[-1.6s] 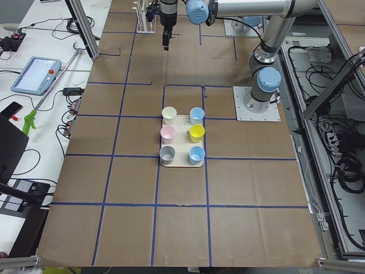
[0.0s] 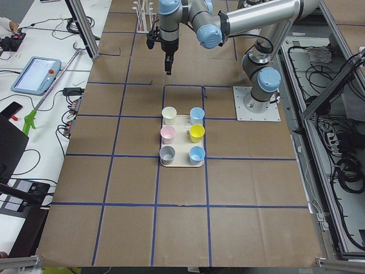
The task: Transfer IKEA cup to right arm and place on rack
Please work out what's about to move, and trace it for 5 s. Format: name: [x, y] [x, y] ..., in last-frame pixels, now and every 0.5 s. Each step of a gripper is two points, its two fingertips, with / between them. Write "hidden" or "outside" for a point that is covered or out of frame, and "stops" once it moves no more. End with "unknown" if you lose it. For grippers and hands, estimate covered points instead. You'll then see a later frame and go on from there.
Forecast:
cream cup: [169, 115] [169, 115] [169, 115] [169, 115] [169, 115] [170, 116] [169, 111] [168, 104] [166, 97] [160, 78] [148, 50]
robot's left gripper: [171, 81]/[173, 68] [173, 95]/[175, 82] [176, 108]/[177, 95] [174, 118]/[175, 105] [172, 118]/[173, 105] [171, 118]/[172, 106] [170, 117]/[171, 107] [167, 109]/[167, 108] [166, 97]/[166, 97] [162, 77]/[162, 77] [150, 45]/[150, 45]
robot's right gripper: outside outside outside outside outside outside outside outside outside outside [166, 1]/outside

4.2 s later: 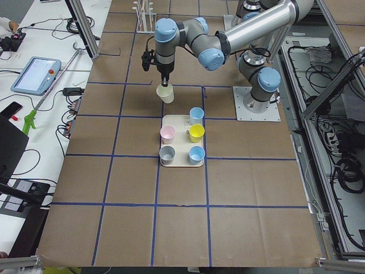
cream cup: [165, 93] [154, 65] [143, 38] [147, 31] [152, 27] [156, 24] [160, 22] stops
robot's left gripper: [166, 87]/[166, 87] [157, 63]/[157, 62] [148, 33]/[148, 33] [153, 27]/[154, 27] [160, 26]/[160, 26] [162, 22]/[163, 22] [166, 19]/[167, 19] stops
robot's right gripper: outside outside [167, 4]/[171, 1] [167, 6]/[173, 9] outside/[173, 9] outside/[172, 12] [163, 8]/[171, 19] [162, 10]/[171, 22] [161, 10]/[170, 22] [157, 13]/[166, 24] [153, 14]/[162, 25]

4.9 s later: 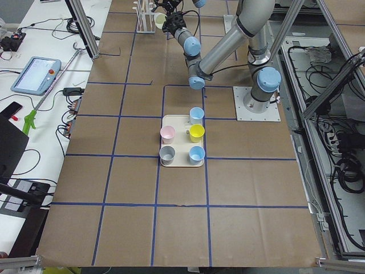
robot's left gripper: [167, 18]/[167, 17] [167, 17]/[167, 17] [166, 17]/[167, 17] [163, 18]/[168, 15] [159, 22]/[171, 15] [154, 28]/[168, 20] [138, 32]/[150, 20] [127, 41]/[133, 26] [146, 50]/[147, 37] [173, 51]/[172, 39] [179, 57]/[180, 45]
robot's right gripper: [153, 13]/[162, 25] [152, 15]/[161, 26] [153, 17]/[160, 25] [153, 17]/[160, 25] [153, 17]/[159, 25] [150, 13]/[156, 22] [143, 3]/[146, 8] outside outside outside outside

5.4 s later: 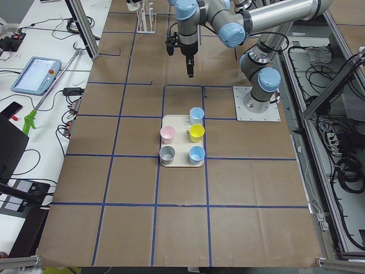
cream cup: [133, 5] [134, 9] [135, 13] stops
light blue cup: [197, 116] [197, 116] [197, 116] [197, 116] [197, 116] [195, 115] [192, 113] [188, 110] [169, 92] [149, 73] [135, 51]
robot's left gripper: [191, 76]/[191, 63] [204, 96]/[203, 82] [201, 106]/[200, 93] [199, 114]/[198, 101] [198, 116]/[197, 104] [197, 116]/[196, 106] [197, 112]/[197, 111] [189, 106]/[189, 105] [177, 86]/[177, 86] [153, 70]/[153, 70] [138, 44]/[138, 44]
robot's right gripper: [128, 2]/outside [131, 5]/outside [131, 4]/outside [130, 1]/outside outside [131, 0]/outside [131, 1]/[135, 3] [133, 2]/[138, 7] [134, 2]/[138, 7] [133, 2]/[139, 9] [135, 1]/[141, 12]

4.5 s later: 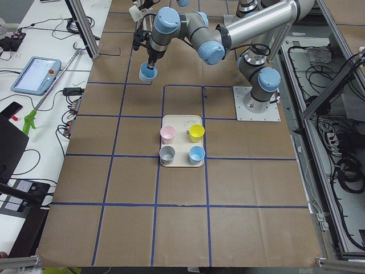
light blue cup: [148, 73] [134, 50] [139, 43] [146, 38] [153, 33] [155, 32] [154, 32] [154, 32] [152, 33] stops
robot's left gripper: [152, 69]/[152, 68] [138, 43]/[138, 43] [147, 36]/[147, 36] [158, 34]/[158, 33] [164, 29]/[164, 29] [163, 30]/[163, 30] [162, 30]/[163, 30] [159, 31]/[159, 31] stops
robot's right gripper: [133, 2]/[139, 10] [135, 1]/[141, 12] outside/[141, 11] outside/[141, 11] [135, 1]/[142, 16] [137, 10]/[143, 23] [139, 16]/[146, 29] [141, 19]/[148, 31] [143, 20]/[150, 33] [143, 21]/[151, 34] [144, 22]/[151, 35]

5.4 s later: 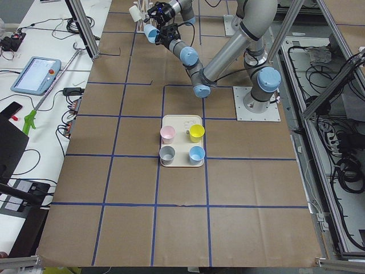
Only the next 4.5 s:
light blue cup: [152, 34] [152, 34] [152, 34] [152, 33] [152, 33] [152, 33] [152, 33] [152, 34] [149, 30] [146, 26]
robot's left gripper: [158, 32]/[159, 32] [158, 32]/[159, 32] [158, 32]/[159, 32] [159, 32]/[159, 32] [158, 32]/[159, 32] [158, 32]/[159, 32] [156, 33]/[161, 31] [152, 36]/[164, 30] [146, 45]/[159, 36] [131, 54]/[142, 42]
robot's right gripper: [145, 24]/[152, 36] [145, 24]/[152, 37] [146, 25]/[152, 38] [146, 26]/[153, 38] [146, 27]/[152, 38] [146, 29]/[151, 38] [146, 29]/[151, 39] [146, 29]/[151, 39] [146, 29]/[151, 38] [140, 20]/[145, 30]

